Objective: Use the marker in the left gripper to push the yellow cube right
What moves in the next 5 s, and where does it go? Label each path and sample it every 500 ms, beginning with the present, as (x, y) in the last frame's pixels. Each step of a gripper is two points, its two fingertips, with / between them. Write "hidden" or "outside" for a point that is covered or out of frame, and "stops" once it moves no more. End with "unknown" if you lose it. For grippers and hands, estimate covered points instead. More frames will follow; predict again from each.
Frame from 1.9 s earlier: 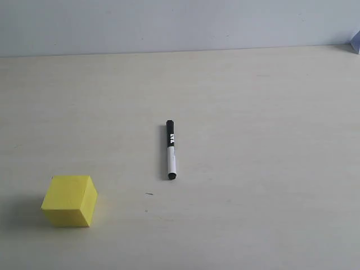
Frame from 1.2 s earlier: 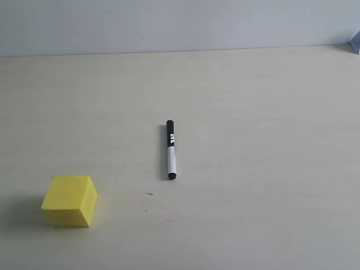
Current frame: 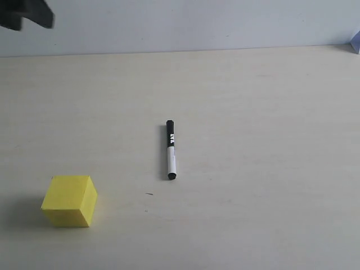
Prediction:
black and white marker: (171, 150) (171, 150) (171, 150) (171, 150) (171, 150) (171, 150) (171, 150) (172, 148) (178, 136) (185, 110) (130, 70)
robot's left gripper: (22, 25)/(55, 24) (128, 96)/(155, 97) (154, 137)/(179, 135) (163, 149)/(188, 148) (162, 158)/(185, 157) (163, 156)/(187, 155) (166, 156)/(183, 155) (166, 156)/(183, 156) (167, 159)/(180, 159) (180, 117)/(190, 119) (131, 61)/(139, 69)

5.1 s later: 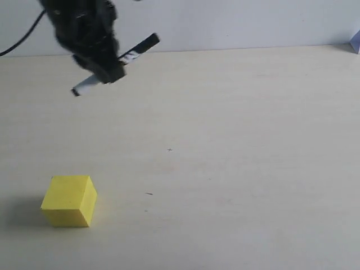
black and white marker: (115, 65) (6, 120) (7, 163) (4, 196) (7, 197) (8, 203) (15, 205) (43, 205) (60, 203) (63, 198) (67, 193)
yellow cube: (70, 201) (70, 201) (70, 201) (70, 201) (70, 201) (98, 202) (108, 202) (119, 202) (132, 202) (145, 202) (167, 201)
robot's left gripper: (103, 70)/(109, 78) outside outside outside outside outside (19, 201)/(13, 213) (22, 203)/(16, 214) (30, 199)/(24, 210) (88, 194)/(83, 205) (60, 193)/(54, 204)

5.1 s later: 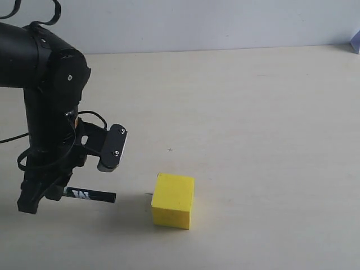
black and white marker: (68, 192) (87, 190) (107, 201) (104, 197) (97, 188) (97, 182) (94, 190) (93, 195) (117, 199) (135, 201) (149, 201)
yellow cube: (173, 201) (173, 201) (174, 201) (174, 201) (174, 201) (174, 201) (174, 201) (176, 201) (202, 202) (220, 201) (232, 200)
robot's left gripper: (58, 188)/(52, 199) (78, 187)/(74, 198) (99, 198)/(94, 209) (83, 193)/(81, 205) (86, 188)/(84, 200) (86, 182)/(84, 193) (90, 187)/(85, 198) (83, 193)/(78, 204) (128, 195)/(125, 206) (116, 199)/(113, 211) (158, 197)/(155, 209)

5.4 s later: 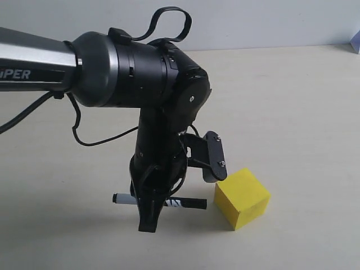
black and white marker: (160, 201) (162, 198) (165, 190) (169, 180) (174, 185) (178, 191) (187, 187) (196, 183) (199, 185) (204, 184) (213, 185)
yellow cube: (242, 199) (242, 199) (248, 198) (261, 197) (261, 197) (261, 197) (273, 197) (286, 197) (286, 197) (286, 197) (299, 199)
robot's left gripper: (147, 198)/(146, 210) (144, 196)/(143, 209) (168, 189)/(168, 202) (150, 175)/(149, 187) (151, 178)/(150, 190) (169, 185)/(167, 197) (178, 187)/(177, 198) (185, 179)/(184, 191) (188, 181)/(187, 192) (194, 180)/(192, 192) (219, 189)/(218, 200)

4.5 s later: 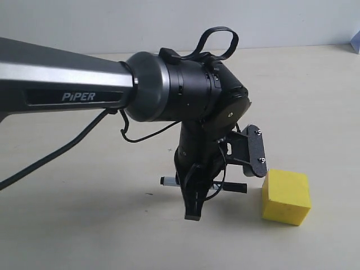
black and white marker: (204, 184) (213, 185) (210, 172) (172, 121) (169, 137) (168, 157) (177, 157) (171, 152) (170, 151) (169, 155) (168, 157)
yellow cube: (286, 197) (299, 199) (309, 201) stops
robot's left gripper: (194, 180)/(192, 192) (219, 189)/(218, 200) (207, 170)/(208, 181) (151, 114)/(160, 123) (161, 147)/(173, 147) (162, 164)/(172, 163) (177, 168)/(188, 166) (167, 161)/(178, 160) (168, 160)/(179, 159) (166, 160)/(176, 159) (165, 166)/(176, 165)

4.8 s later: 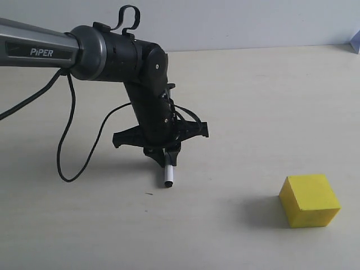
robot's left gripper: (165, 166)/(176, 165) (165, 166)/(176, 165) (160, 167)/(181, 165) (161, 166)/(184, 164) (168, 117)/(169, 118) (136, 108)/(136, 108) (12, 115)/(12, 115) outside outside outside outside

